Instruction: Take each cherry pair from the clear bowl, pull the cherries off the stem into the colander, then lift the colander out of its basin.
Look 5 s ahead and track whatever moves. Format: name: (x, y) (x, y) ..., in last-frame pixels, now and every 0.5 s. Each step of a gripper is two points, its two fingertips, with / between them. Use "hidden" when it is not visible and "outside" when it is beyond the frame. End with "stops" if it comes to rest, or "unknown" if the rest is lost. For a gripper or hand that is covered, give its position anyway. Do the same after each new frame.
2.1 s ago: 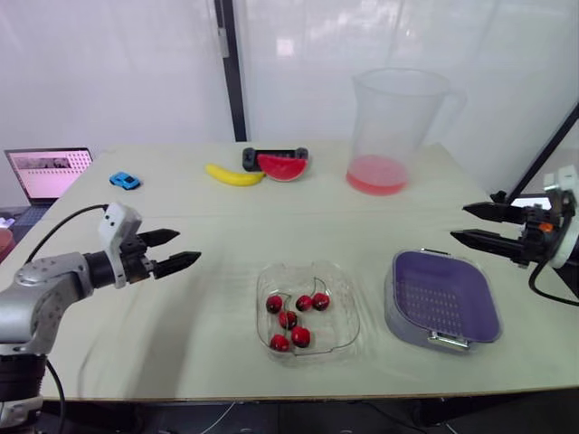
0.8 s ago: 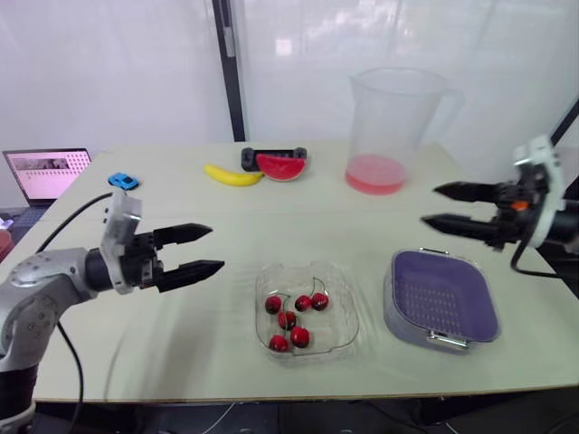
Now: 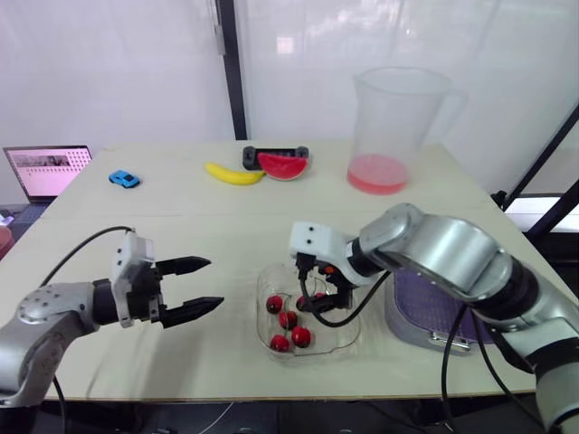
red cherry: (320, 301) (320, 301) (323, 300) (324, 301) (326, 301) (328, 300) (317, 288) (281, 248) (283, 214) (281, 213) (278, 213)
red cherry: (304, 303) (304, 303) (305, 301) (307, 301) (309, 301) (310, 299) (298, 290) (259, 254) (265, 222) (263, 221) (260, 220)
green forked cherry stem: (318, 286) hidden hidden hidden (319, 287) hidden hidden (276, 232) (279, 199) (277, 197) (275, 196)
left gripper: (212, 262)/(224, 298) (219, 251)/(233, 288) (223, 252)/(236, 288) (227, 251)/(241, 287) (232, 250)/(246, 286) (236, 255)/(251, 290) (236, 247)/(253, 279) (237, 201)/(258, 222) (258, 178)/(275, 193) (269, 181)/(279, 190) (280, 184)/(282, 187)
right gripper: (312, 282)/(306, 307) (313, 294)/(309, 317) (322, 292)/(323, 316) (325, 290)/(322, 314) (327, 290)/(319, 313) (327, 291)/(324, 314) (314, 282)/(314, 295) (281, 240)/(280, 255) (285, 208)/(282, 220) stops

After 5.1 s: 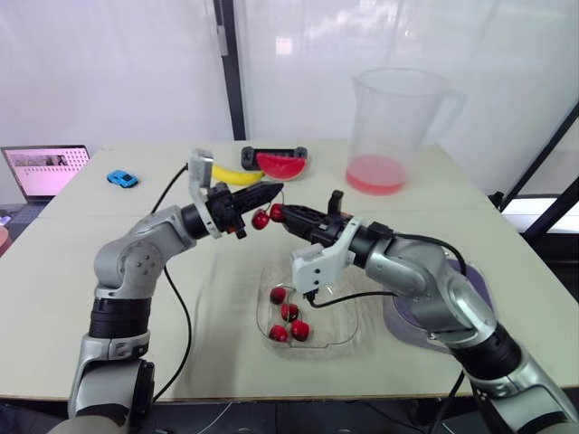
red cherry: (278, 212) (282, 217) (277, 224) (284, 227) (289, 229) (297, 246) (351, 273) (440, 282) (429, 297) stops
red cherry: (260, 220) (260, 226) (255, 232) (262, 236) (267, 237) (271, 237) (273, 241) (274, 245) (280, 245) (293, 240) (297, 238)
green forked cherry stem: (275, 195) (276, 200) (272, 206) (280, 210) (286, 212) (288, 214) (288, 220) (288, 224) (295, 224) (309, 220) (311, 218)
left gripper: (282, 184)/(283, 186) (282, 187)/(283, 190) (280, 193)/(282, 195) (288, 197)/(290, 199) (293, 199)/(295, 202) (297, 200)/(299, 202) (299, 203)/(301, 206) (299, 209)/(301, 211) (307, 209)/(308, 212) (319, 203)/(321, 206) (322, 201)/(323, 204)
right gripper: (280, 207)/(278, 218) (296, 196)/(288, 220) (310, 184)/(297, 213) (291, 209)/(279, 231) (284, 220)/(272, 234) (290, 240)/(281, 250) (341, 269)/(337, 279) (435, 268)/(430, 286) (411, 246)/(404, 280) (308, 236)/(300, 261) (284, 232)/(274, 246)

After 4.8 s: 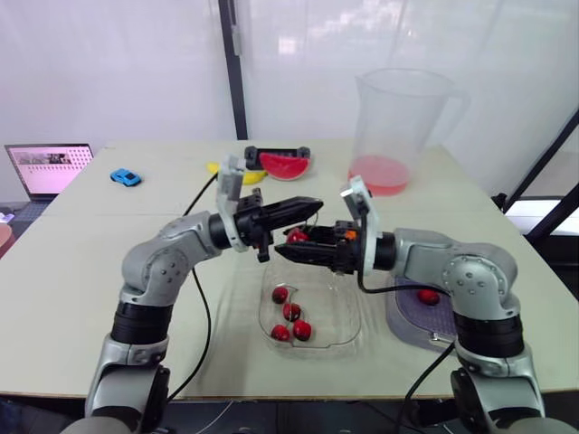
red cherry: (429, 296) (429, 302) (432, 309) (434, 315) (437, 320) (443, 327) (447, 332) (448, 335) (442, 335) (434, 332) (420, 327)
red cherry: (297, 239) (297, 238) (299, 251) (367, 266) (445, 270) (421, 283) (414, 281) (413, 286) (429, 301) (445, 316) (449, 325)
green forked cherry stem: (311, 218) (311, 218) (308, 221) (301, 223) (288, 231) (261, 251) (205, 284) (173, 304) (177, 293) (176, 294) (168, 297)
left gripper: (322, 202)/(323, 204) (323, 200)/(324, 203) (322, 202)/(323, 204) (315, 203)/(317, 206) (301, 214)/(302, 216) (274, 234)/(276, 236) (216, 266)/(218, 268) (166, 290)/(179, 292) (174, 261)/(194, 276) (218, 223)/(226, 258) (230, 226)/(232, 262)
right gripper: (286, 231)/(274, 248) (280, 233)/(273, 243) (282, 249)/(277, 260) (353, 264)/(347, 278) (445, 257)/(437, 282) (420, 249)/(415, 285) (368, 228)/(370, 266) (349, 214)/(355, 255) (389, 218)/(390, 258) (436, 235)/(433, 273) (385, 252)/(380, 295)

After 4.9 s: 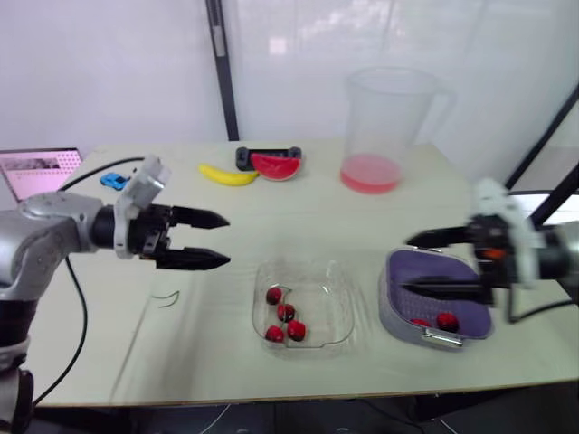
red cherry: (447, 323) (458, 332) hidden hidden hidden (458, 333) hidden hidden hidden hidden (458, 333)
red cherry: (298, 330) (298, 330) (298, 329) (299, 326) (302, 321) (305, 252) (316, 217) (315, 208) (310, 206) (306, 203) (314, 227)
red cherry: (276, 334) (276, 334) (276, 334) (278, 335) (285, 336) (283, 262) (295, 222) (292, 212) (288, 213) (285, 210) (290, 231)
green forked cherry stem: (287, 316) (287, 316) (287, 316) (287, 315) (290, 313) (295, 240) (309, 203) (308, 191) (305, 190) (302, 188) (309, 210)
left gripper: (230, 223)/(231, 259) (229, 236)/(235, 270) (225, 228)/(233, 264) (226, 216)/(237, 252) (230, 209)/(243, 245) (239, 187)/(256, 218) (264, 165)/(286, 191) (301, 168)/(323, 188) (315, 172)/(321, 177) (314, 170)/(316, 172) (325, 192)/(326, 195)
right gripper: (405, 242)/(401, 285) (304, 290)/(295, 334) (303, 298)/(292, 333) (302, 308)/(293, 332) (303, 311)/(296, 327) (307, 243)/(296, 257) (320, 210)/(305, 221) (321, 201)/(304, 210) (317, 199)/(299, 209) (336, 199)/(306, 208) (343, 214)/(326, 238)

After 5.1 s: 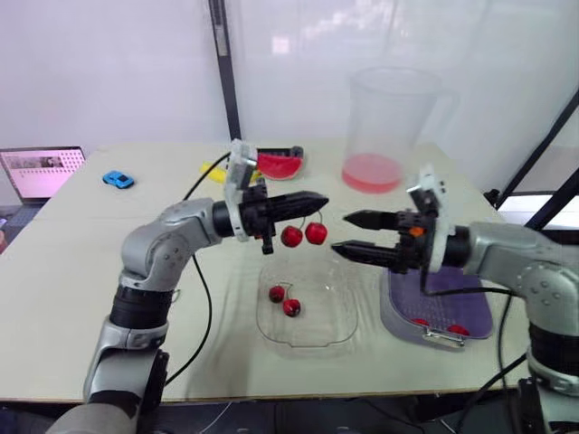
red cherry: (316, 233) (325, 236) (331, 239) (339, 261) (402, 252) (448, 276) (442, 303) (442, 308) hidden hidden hidden
red cherry: (291, 236) (300, 241) (304, 239) (302, 239) (297, 242) (292, 250) (292, 255) (305, 248) stops
green forked cherry stem: (311, 215) (320, 219) (325, 219) (323, 222) (319, 225) (313, 231) (312, 236) (325, 229) (329, 230) stops
left gripper: (327, 198)/(328, 201) (337, 202)/(339, 204) (341, 203)/(342, 205) (340, 203)/(341, 205) (335, 205)/(336, 207) (328, 212)/(329, 213) (327, 218)/(328, 221) (340, 208)/(341, 210) (346, 207)/(347, 210) stops
right gripper: (343, 218)/(330, 246) (317, 224)/(310, 239) (313, 231)/(310, 238) (321, 257)/(319, 264) (386, 249)/(382, 256) (433, 273)/(430, 281) (455, 246)/(443, 276) (403, 243)/(404, 284) (330, 234)/(312, 264) (311, 239)/(293, 255) (308, 241)/(295, 254)

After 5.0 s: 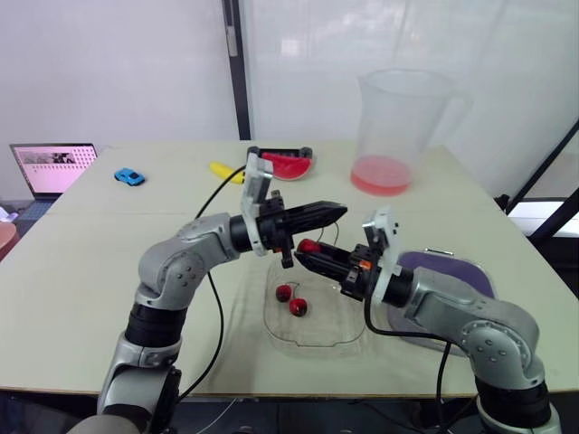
red cherry: (308, 249) (309, 278) (429, 247) (442, 250) (427, 262) (413, 273) (407, 273) stops
green forked cherry stem: (330, 229) (331, 230) (309, 224) (274, 229) (237, 237) (199, 244) (167, 305) (163, 326) stops
left gripper: (346, 207)/(347, 210) (350, 203)/(352, 206) (325, 198)/(327, 201) (290, 204)/(292, 206) (252, 212)/(254, 214) (214, 220)/(216, 223) (174, 279)/(182, 281) (173, 271)/(200, 278) (247, 221)/(257, 251) (258, 226)/(261, 259) (236, 248)/(244, 282)
right gripper: (308, 241)/(295, 254) (308, 270)/(297, 285) (425, 239)/(416, 256) (425, 219)/(420, 241) (396, 201)/(396, 230) (366, 183)/(372, 218) (361, 192)/(365, 227) (376, 204)/(379, 241) (422, 241)/(413, 273) (426, 247)/(413, 283) (317, 282)/(306, 324)

